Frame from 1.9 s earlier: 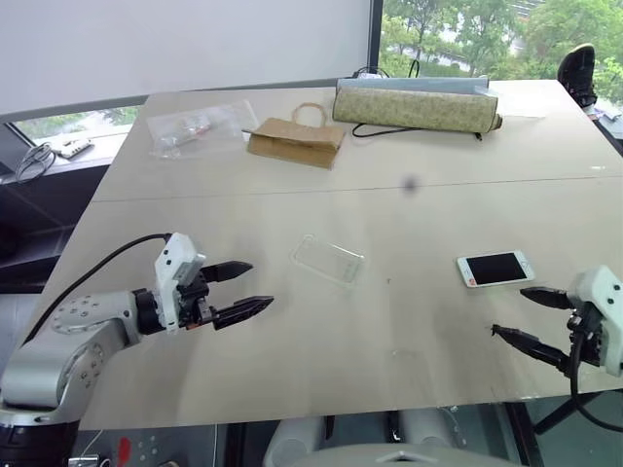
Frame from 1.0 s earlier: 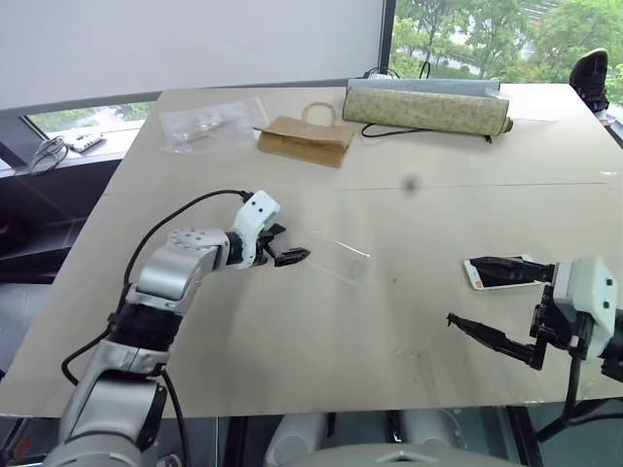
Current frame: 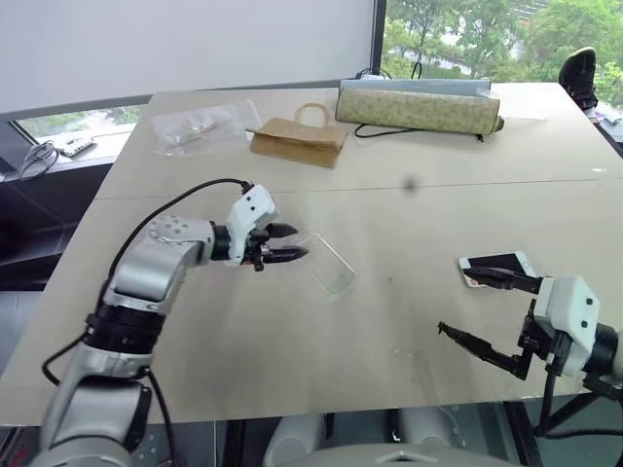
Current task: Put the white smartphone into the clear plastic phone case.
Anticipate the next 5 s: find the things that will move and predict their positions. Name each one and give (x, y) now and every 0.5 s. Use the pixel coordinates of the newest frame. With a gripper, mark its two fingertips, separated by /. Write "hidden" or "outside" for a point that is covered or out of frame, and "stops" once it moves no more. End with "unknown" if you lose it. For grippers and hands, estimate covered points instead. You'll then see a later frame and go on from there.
clear plastic phone case: (325, 265) (324, 263) (327, 277) (340, 278) (350, 272) stops
white smartphone: (497, 270) (495, 268) (494, 268) (494, 268) (497, 269) (498, 270) (498, 270) (498, 270) (462, 268) (401, 266) (371, 262)
left gripper: (298, 231)/(310, 251) (308, 256)/(310, 267) (314, 284)/(312, 289) (333, 289)/(333, 293) (349, 279)/(352, 297) (337, 267)/(346, 303) (333, 254)/(349, 305) (333, 257)/(352, 310) (315, 258)/(337, 305) (286, 258)/(313, 294) (277, 260)/(306, 294)
right gripper: (462, 271)/(439, 326) (460, 276)/(436, 333) (462, 280)/(435, 336) (462, 274)/(434, 329) (463, 274)/(439, 325) (478, 259)/(466, 310) (491, 245)/(493, 290) (498, 251)/(502, 288) (463, 251)/(468, 287) (402, 249)/(406, 285) (375, 246)/(379, 279)

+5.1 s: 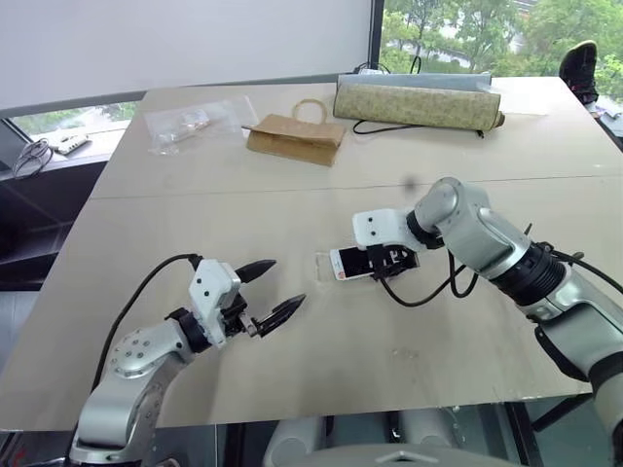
white smartphone: (367, 261) (370, 264) (370, 266) (366, 265) (361, 264) (356, 264) (356, 264) (356, 264) (356, 264) (354, 266) (367, 267)
left gripper: (276, 261)/(306, 295) (275, 262)/(306, 295) (283, 259)/(311, 291) (284, 263)/(312, 297) (287, 268)/(312, 305) (289, 274)/(312, 313) (290, 274)/(313, 312) (289, 274)/(312, 312) (288, 274)/(311, 312) (288, 278)/(312, 317) (286, 279)/(311, 318)
right gripper: (371, 245)/(376, 277) (371, 239)/(380, 281) (383, 225)/(376, 266) (388, 219)/(373, 253) (383, 216)/(367, 247) (379, 213)/(362, 241) (365, 217)/(346, 244) (364, 233)/(345, 260) (362, 249)/(344, 275) (362, 253)/(344, 276) (373, 253)/(363, 285)

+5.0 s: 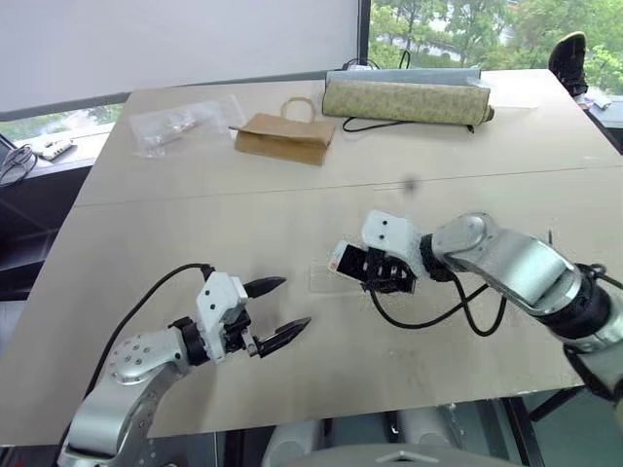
left gripper: (286, 279)/(311, 318) (281, 285)/(305, 325) (268, 295)/(291, 333) (276, 280)/(298, 321) (285, 263)/(308, 304) (287, 266)/(308, 306) (287, 272)/(306, 312) (287, 276)/(306, 317) (293, 281)/(302, 304) (302, 289)/(303, 292) (306, 285)/(306, 288)
right gripper: (373, 253)/(363, 285) (364, 258)/(363, 293) (366, 258)/(369, 291) (367, 258)/(371, 292) (367, 256)/(371, 300) (355, 261)/(357, 291) (341, 269)/(341, 281) (331, 276)/(331, 280) (358, 253)/(358, 257) (395, 250)/(395, 254) (400, 256)/(400, 260)

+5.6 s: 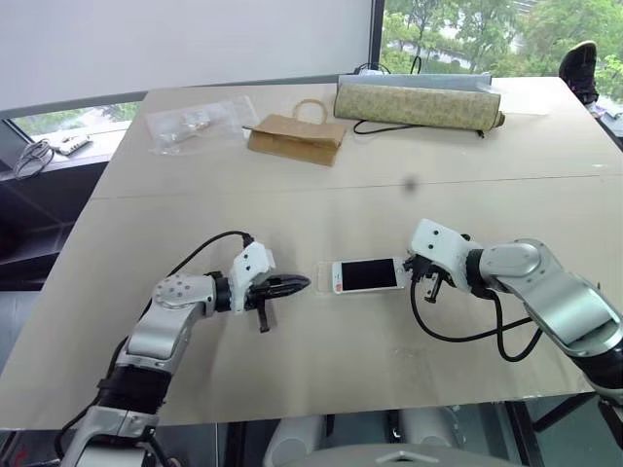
clear plastic phone case: (352, 277) (355, 278) (359, 280) (360, 281) (360, 282) (360, 282) (360, 285) (359, 293) (358, 300) stops
white smartphone: (369, 275) (368, 275) (367, 276) (362, 278) (362, 279) (362, 279) (362, 282) (361, 291) (360, 297) stops
left gripper: (311, 280)/(311, 283) (315, 276)/(315, 279) (320, 277)/(320, 280) (324, 276)/(324, 279) (324, 277)/(324, 280) (322, 280)/(322, 283) stops
right gripper: (405, 263)/(405, 267) (403, 262)/(403, 266) (402, 263)/(402, 267) (398, 268)/(398, 272) (402, 270)/(402, 274) (406, 244)/(406, 248) (390, 254)/(390, 257) (392, 270)/(392, 274) (387, 273)/(387, 277) (373, 258)/(373, 262) (350, 271)/(350, 275)

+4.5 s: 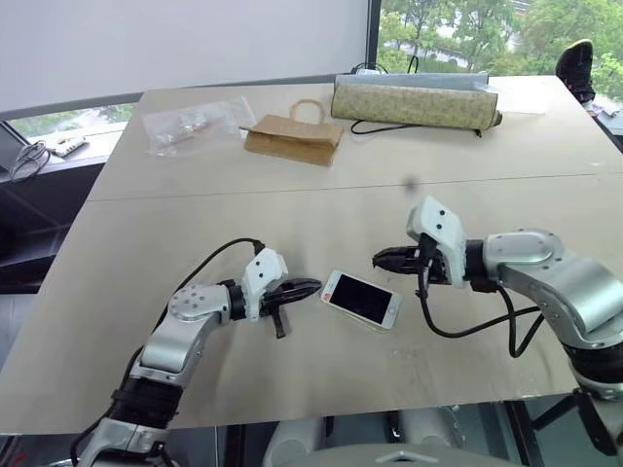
clear plastic phone case: (358, 303) (359, 303) (360, 303) (361, 305) (361, 305) (361, 305) (361, 304) (359, 300) (357, 284) (356, 273) (356, 271)
white smartphone: (361, 300) (361, 300) (361, 300) (363, 303) (363, 303) (363, 303) (363, 302) (360, 298) (356, 282) (355, 271) (355, 270)
left gripper: (321, 282)/(321, 285) (321, 284)/(321, 287) (323, 285)/(323, 288) (326, 286)/(326, 289) (327, 286)/(327, 289) (325, 285)/(325, 288) (320, 287)/(320, 290) (320, 287)/(320, 290) (319, 284)/(319, 287) (320, 284)/(321, 287) (332, 273)/(333, 276)
right gripper: (373, 258)/(373, 262) (350, 271)/(350, 275) (339, 281)/(339, 285) (343, 283)/(343, 287) (395, 298)/(395, 302) (397, 318)/(397, 322) (404, 319)/(404, 322) (394, 315)/(394, 319) (392, 283)/(392, 287) (389, 260)/(389, 264) (393, 254)/(393, 258)

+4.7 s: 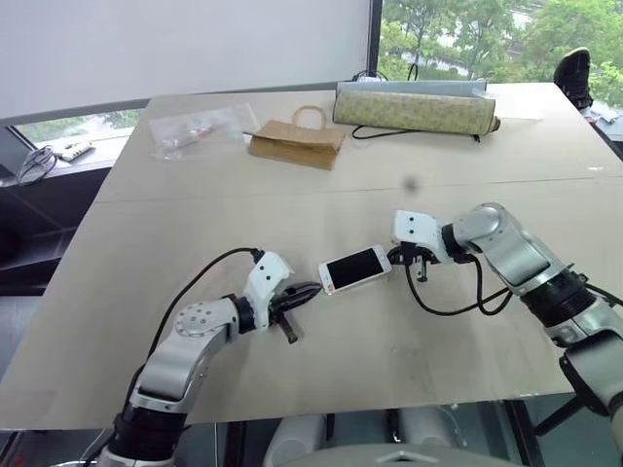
left gripper: (321, 284)/(322, 287) (339, 265)/(340, 269) (348, 262)/(349, 266) (347, 266)/(348, 270) (346, 267)/(347, 271) (345, 268)/(346, 272) (344, 268)/(345, 272) (343, 268)/(344, 272) (343, 268)/(344, 271) (332, 268)/(333, 272) (320, 274)/(321, 277)
right gripper: (387, 255)/(387, 259) (396, 254)/(396, 258) (395, 255)/(395, 259) (390, 256)/(390, 260) (384, 262)/(384, 266) (381, 261)/(381, 265) (377, 260)/(377, 264) (370, 258)/(370, 262) (363, 257)/(363, 261) (370, 249)/(370, 253) (377, 251)/(377, 255)

